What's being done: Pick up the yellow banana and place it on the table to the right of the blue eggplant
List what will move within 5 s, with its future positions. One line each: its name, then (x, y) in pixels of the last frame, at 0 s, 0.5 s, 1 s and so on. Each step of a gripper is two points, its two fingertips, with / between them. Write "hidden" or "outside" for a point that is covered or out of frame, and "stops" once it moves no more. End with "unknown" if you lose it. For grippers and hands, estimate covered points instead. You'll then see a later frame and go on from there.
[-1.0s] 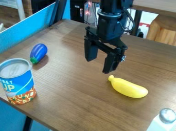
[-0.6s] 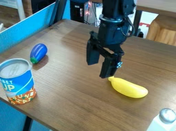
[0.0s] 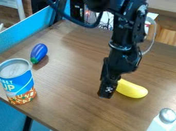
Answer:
yellow banana: (128, 88) (128, 88) (128, 88) (127, 89) (124, 89) (110, 70) (90, 57) (82, 60) (75, 64) (70, 66) (70, 66)
black robot gripper: (106, 81)/(105, 97) (115, 81)/(112, 99) (123, 78)/(122, 95) (123, 83)/(122, 98) (118, 87)/(120, 100) (103, 72)/(109, 83) (83, 59)/(92, 69) (76, 62)/(85, 71) (69, 65)/(78, 73) (62, 65)/(72, 73) (58, 53)/(73, 59)

